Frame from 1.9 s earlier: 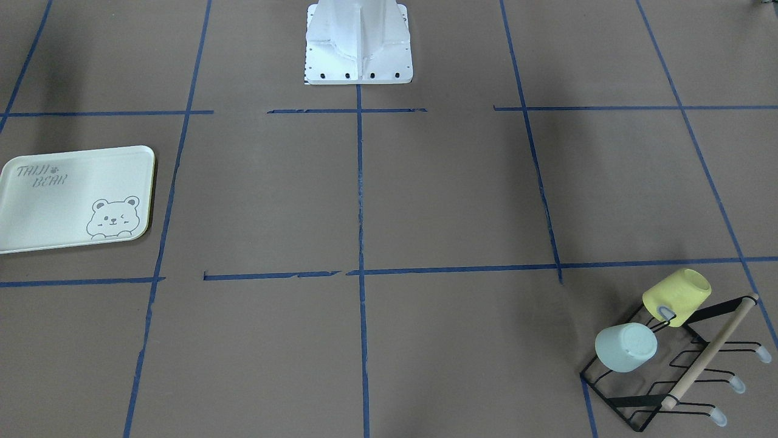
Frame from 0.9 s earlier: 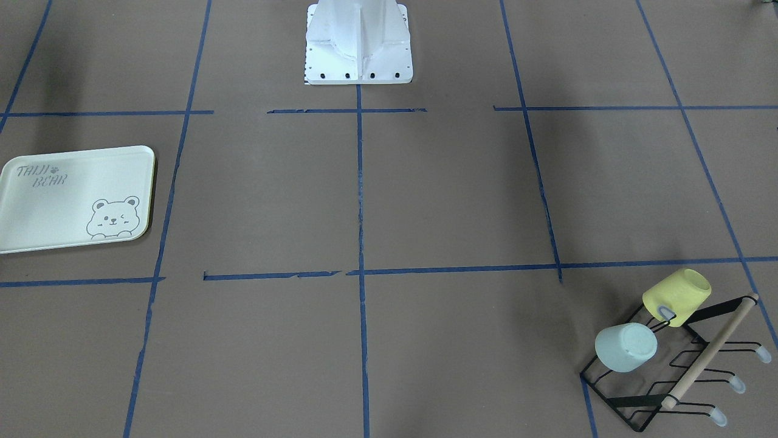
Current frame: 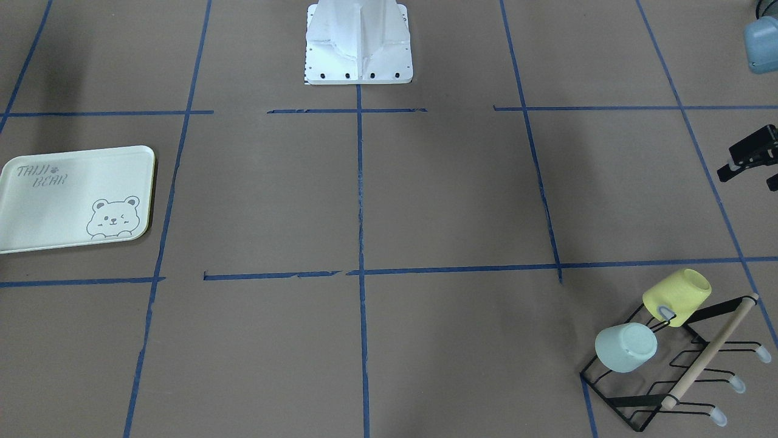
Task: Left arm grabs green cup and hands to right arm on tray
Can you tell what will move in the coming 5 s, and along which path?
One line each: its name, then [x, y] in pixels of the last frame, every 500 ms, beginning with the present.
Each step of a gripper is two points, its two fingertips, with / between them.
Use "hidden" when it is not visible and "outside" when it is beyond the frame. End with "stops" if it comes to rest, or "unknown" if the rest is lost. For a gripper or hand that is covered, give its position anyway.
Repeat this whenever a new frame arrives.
pale green cup: [626, 347] [626, 347] [626, 347] [626, 347] [626, 347] [639, 349] [657, 351] [663, 346] [554, 266] [457, 205] [424, 172]
robot's left gripper: [767, 186]/[722, 178] [736, 265]/[683, 263] [678, 314]/[620, 314] [657, 335]/[600, 334] [661, 347]/[604, 346] [655, 349]/[601, 348] [656, 356]/[615, 352] [706, 344]/[656, 339] [605, 262]/[564, 263] [472, 201]/[441, 201] [437, 180]/[417, 175]
robot's right gripper: outside outside outside outside outside outside outside outside outside [73, 123]/[30, 142] [140, 94]/[108, 121]

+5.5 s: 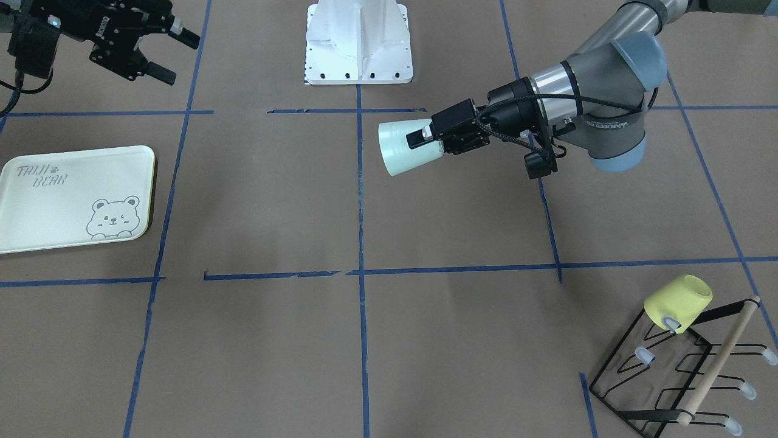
pale green cup: [408, 145] [378, 93] [352, 51] [338, 39] [324, 26] [323, 26] [323, 28] [321, 32] [301, 47] [280, 62] [219, 107]
robot's left gripper: [419, 153]/[408, 143] [372, 100]/[370, 84] [353, 67]/[352, 50] [335, 41]/[332, 24] [326, 42]/[324, 24] [326, 44]/[324, 27] [327, 40]/[325, 22] [326, 40]/[324, 23] [333, 46]/[331, 21] [347, 63]/[345, 37] [374, 122]/[367, 102]
robot's right gripper: [199, 45]/[177, 80] outside/[245, 31] outside/[274, 12] outside/[289, 15] outside/[294, 18] outside/[298, 13] [304, 3]/[303, 10] [303, 7]/[303, 13] [301, 7]/[301, 9] [290, 15]/[290, 17] [215, 97]/[215, 98]

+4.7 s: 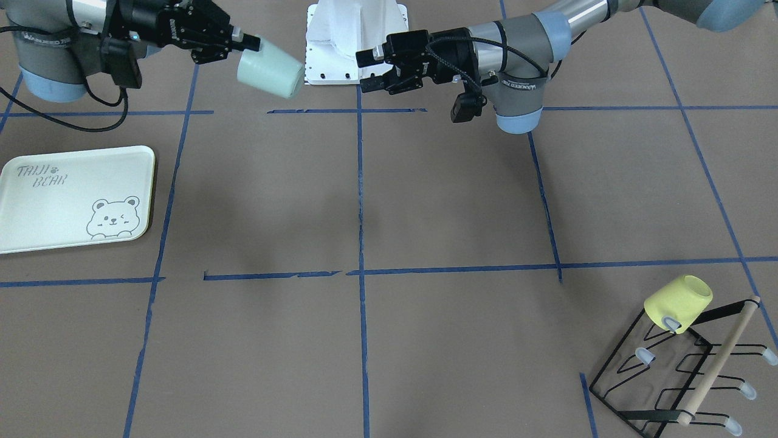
pale green cup: [270, 69] [164, 131] [54, 180] [37, 182] [44, 183] [52, 184] [57, 184] stops
robot's left gripper: [360, 87]/[357, 63] [390, 155]/[374, 139] [409, 186]/[383, 176] [412, 191]/[386, 182] [412, 192]/[386, 183] [411, 192]/[385, 183] [411, 193]/[385, 184] [411, 193]/[385, 184] [434, 204]/[405, 197] [568, 231]/[532, 222] [730, 218]/[686, 205]
robot's right gripper: [260, 48]/[259, 49] [158, 136]/[157, 137] [62, 166]/[61, 166] [48, 167]/[46, 167] [57, 168]/[56, 168] [59, 173]/[57, 173] [67, 174]/[65, 174] [70, 169]/[46, 173] [28, 146]/outside outside outside

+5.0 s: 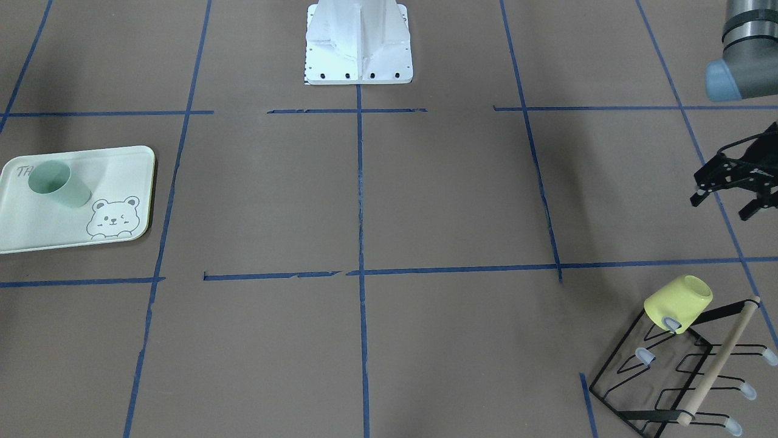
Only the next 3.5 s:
robot's left gripper: [739, 217]/[694, 204] outside/[774, 179] outside outside outside outside outside outside

